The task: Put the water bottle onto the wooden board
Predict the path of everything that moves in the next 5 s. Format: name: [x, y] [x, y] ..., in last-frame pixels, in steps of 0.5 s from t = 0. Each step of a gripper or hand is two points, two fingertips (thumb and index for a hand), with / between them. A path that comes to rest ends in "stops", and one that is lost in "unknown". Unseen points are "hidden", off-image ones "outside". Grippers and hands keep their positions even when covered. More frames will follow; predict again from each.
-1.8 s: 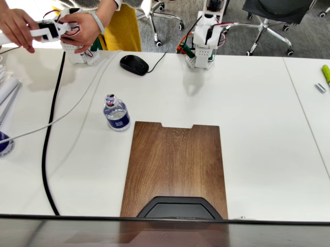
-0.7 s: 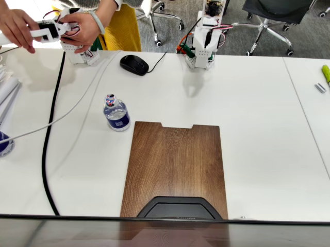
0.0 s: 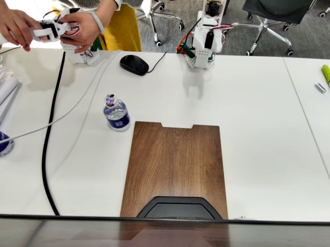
human hand on the left: [45, 39]/[29, 50] [39, 35]/[24, 47] [31, 28]/[17, 41] [21, 17]/[6, 32] outside outside outside outside outside outside outside
human hand on the right: [59, 20]/[60, 39] [56, 16]/[57, 37] [52, 9]/[52, 29] [44, 3]/[42, 17] [42, 3]/[38, 25] [42, 3]/[43, 38] [36, 5]/[43, 43] [30, 6]/[38, 45] [25, 8]/[32, 46] [18, 11]/[26, 47] [14, 15]/[23, 50]
gripper: [205, 49]/[214, 50] [204, 50]/[220, 52] [198, 48]/[215, 50] [194, 35]/[213, 37] [169, 51]/[189, 57] [156, 61]/[174, 72] [145, 70]/[163, 83] [135, 72]/[154, 90] [124, 76]/[141, 91] [118, 77]/[133, 90] [109, 79]/[124, 93]

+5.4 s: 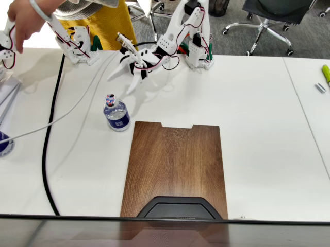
water bottle with blue label: [117, 113] [117, 113] [117, 113] [117, 113] [117, 113] [117, 113] [115, 113] [115, 113] [116, 113] [118, 114] [133, 121]
human hand on the right: [11, 19]/[20, 52] [9, 23]/[17, 57] [7, 28]/[15, 62] [5, 33]/[12, 66] [4, 35]/[11, 68] [4, 35]/[11, 68] [4, 36]/[11, 69] [5, 33]/[10, 66] [5, 28]/[8, 62] [6, 23]/[6, 57] [11, 24]/[15, 58]
gripper: [107, 81]/[121, 96] [101, 86]/[116, 101] [100, 93]/[117, 108] [99, 95]/[115, 111] [96, 97]/[111, 113] [95, 98]/[108, 112] [95, 99]/[104, 109] [95, 100]/[101, 106] [95, 101]/[101, 106] [99, 99]/[105, 104] [100, 95]/[106, 100]

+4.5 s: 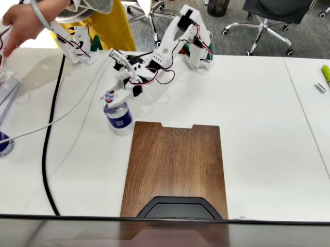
water bottle with blue label: [118, 114] [133, 121] [147, 128] [163, 135] [176, 140] [176, 144] stops
human hand on the left: outside outside outside outside outside outside [1, 106]/[5, 118] [1, 108]/[6, 121] [1, 108]/[9, 121] [2, 108]/[12, 120] [3, 106]/[13, 118]
human hand on the right: [6, 23]/[6, 57] [11, 24]/[15, 58] [17, 26]/[23, 59] [23, 28]/[33, 61] [28, 35]/[41, 68] [30, 42]/[45, 74] [32, 45]/[48, 77] [31, 44]/[47, 76] [29, 42]/[44, 75] [27, 40]/[41, 73] [26, 37]/[38, 69]
gripper: [99, 99]/[105, 104] [100, 95]/[106, 100] [128, 112]/[136, 116] [150, 121]/[161, 125] [170, 127]/[181, 130] [169, 138]/[179, 140] [170, 138]/[180, 140] [170, 138]/[180, 141] [166, 140]/[181, 145] [164, 136]/[198, 148] [164, 131]/[204, 147]

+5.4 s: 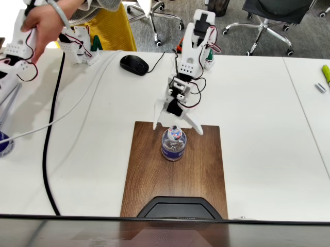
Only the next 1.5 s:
human hand on the right: [23, 29]/[34, 63] [31, 10]/[39, 42] [49, 15]/[60, 35] [62, 22]/[72, 37]
gripper: [158, 124]/[198, 142] [164, 90]/[206, 110] [174, 65]/[209, 82] [174, 50]/[207, 67]

